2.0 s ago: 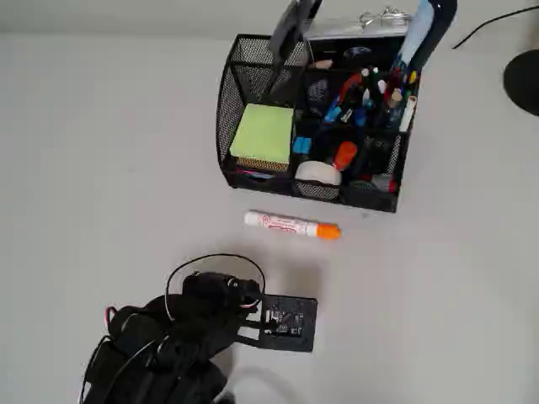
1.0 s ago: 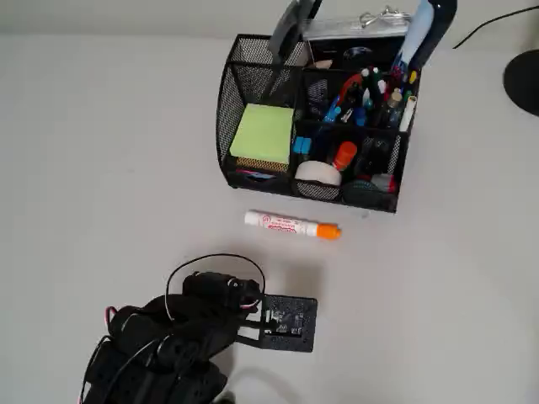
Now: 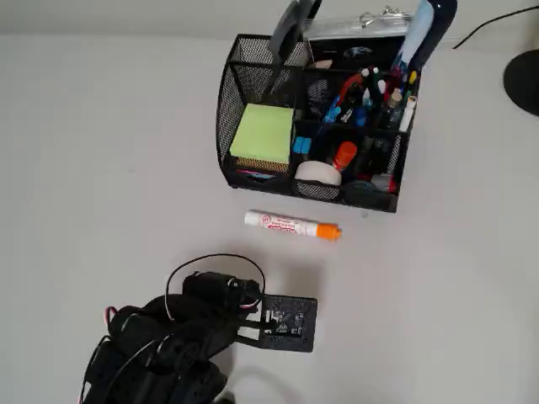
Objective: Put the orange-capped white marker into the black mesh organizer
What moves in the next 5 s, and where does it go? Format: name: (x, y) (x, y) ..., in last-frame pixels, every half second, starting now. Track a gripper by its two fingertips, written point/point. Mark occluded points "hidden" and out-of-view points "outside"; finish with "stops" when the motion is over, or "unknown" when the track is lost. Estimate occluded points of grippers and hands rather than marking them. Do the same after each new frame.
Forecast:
orange-capped white marker: (292, 226) (292, 226) (292, 226) (292, 226) (292, 226) (292, 227) (290, 233) (289, 188) (303, 109) (326, 83) (302, 87)
gripper: (254, 301)/(254, 301) (254, 301)/(254, 301) (253, 301)/(253, 301) (260, 284)/(259, 264) (275, 256)/(283, 231) (285, 246)/(293, 223) (290, 241)/(294, 231) (289, 200)/(288, 190) (326, 76)/(318, 66) (346, 64)/(337, 56) (344, 96)/(310, 74)

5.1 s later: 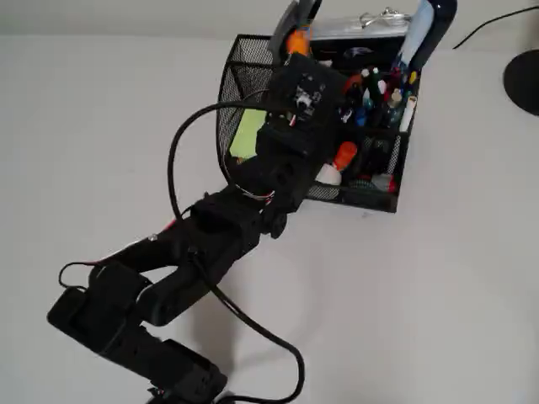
orange-capped white marker: (296, 89) (314, 88) (333, 87) stops
gripper: (342, 100)/(297, 72) (345, 108)/(293, 70) (282, 190)/(282, 186) (253, 299)/(253, 299) (253, 305)/(253, 305) stops

